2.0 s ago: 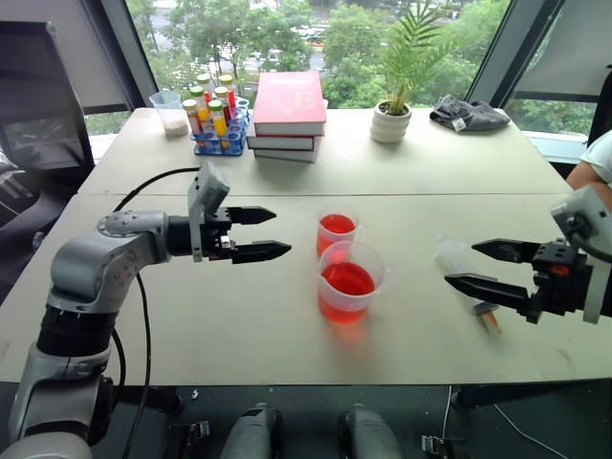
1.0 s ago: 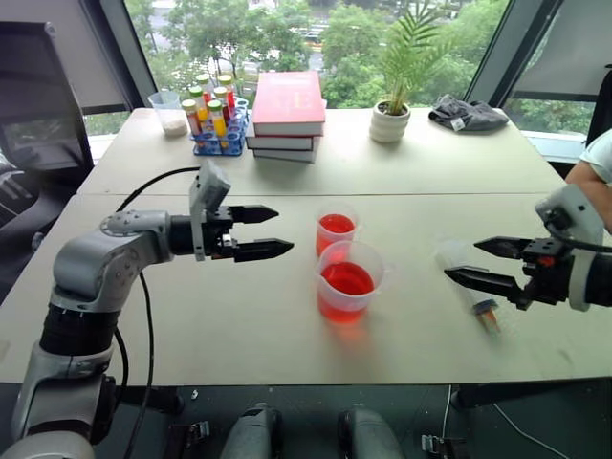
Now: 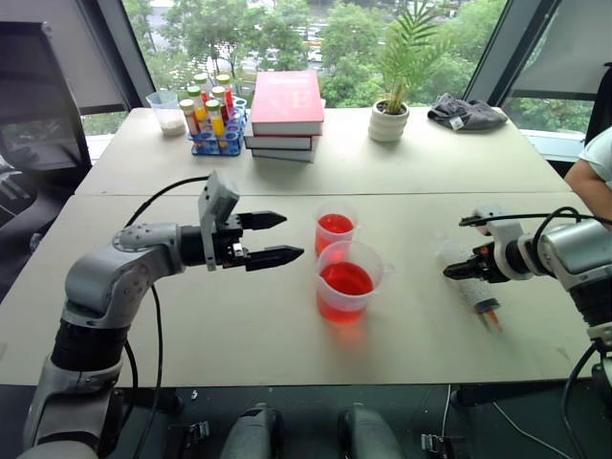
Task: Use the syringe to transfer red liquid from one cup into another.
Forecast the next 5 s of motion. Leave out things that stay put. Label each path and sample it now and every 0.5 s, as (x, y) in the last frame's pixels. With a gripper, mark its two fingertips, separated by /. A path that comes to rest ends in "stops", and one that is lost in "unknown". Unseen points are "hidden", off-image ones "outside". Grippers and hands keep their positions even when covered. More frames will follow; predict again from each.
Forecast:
clear plastic syringe with orange tip: (468, 280) (439, 200) (397, 170) (338, 228) (340, 230) (342, 232) (341, 234) (341, 237) (342, 239) (346, 238) (349, 236)
left gripper: (287, 218)/(304, 251) (295, 197)/(312, 229) (322, 173)/(334, 205) (318, 172)/(326, 208) (323, 177)/(330, 215) (329, 183)/(334, 223) (344, 188)/(352, 230) (357, 195)/(360, 206) (355, 198)/(358, 203) (358, 192)/(361, 196) (361, 186)/(363, 190)
right gripper: (464, 260)/(443, 273) (439, 185)/(416, 197) (406, 161)/(374, 169) (346, 214)/(318, 229) (348, 216)/(321, 230) (350, 218)/(323, 232) (348, 220)/(322, 235) (348, 222)/(321, 237) (350, 226)/(322, 241) (354, 227)/(326, 243) (357, 229)/(329, 244)

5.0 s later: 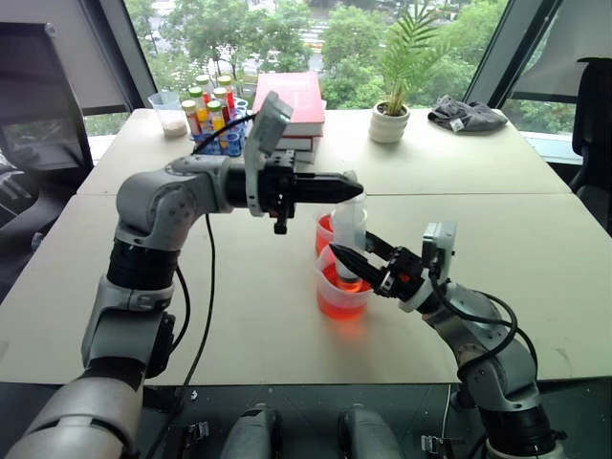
clear plastic syringe with orange tip: (349, 236) (350, 234) (354, 223) (375, 120) (348, 156) (345, 159) stops
left gripper: (361, 186)/(363, 190) (362, 183)/(365, 186) (341, 146)/(355, 179) (295, 144)/(315, 174) (309, 129)/(332, 162) (336, 111)/(361, 145) (360, 103)/(376, 124) (363, 107)/(366, 111) (362, 101)/(365, 105) (360, 107)/(363, 111) (348, 101)/(357, 111)
right gripper: (357, 229)/(329, 244) (357, 228)/(329, 243) (361, 216)/(333, 230) (382, 128)/(346, 139) (356, 151)/(329, 164) (352, 155)/(325, 167) (351, 158)/(325, 171) (354, 157)/(327, 170) (353, 147)/(325, 161) stops

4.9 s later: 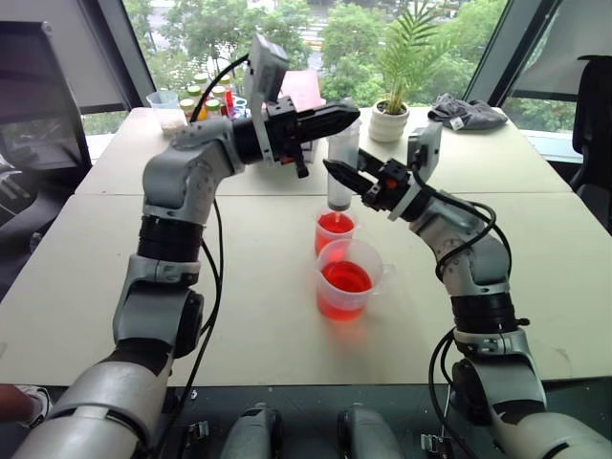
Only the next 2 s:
clear plastic syringe with orange tip: (342, 161) (350, 146) (408, 126) (471, 252) (467, 266)
left gripper: (358, 110)/(361, 114) (312, 86)/(339, 113) (285, 144)/(312, 171) (289, 185)/(315, 213) (286, 197)/(311, 225)
right gripper: (351, 146)/(323, 160) (358, 133)/(330, 146) (413, 113)/(386, 125) (467, 227)/(449, 242) (461, 240)/(443, 249)

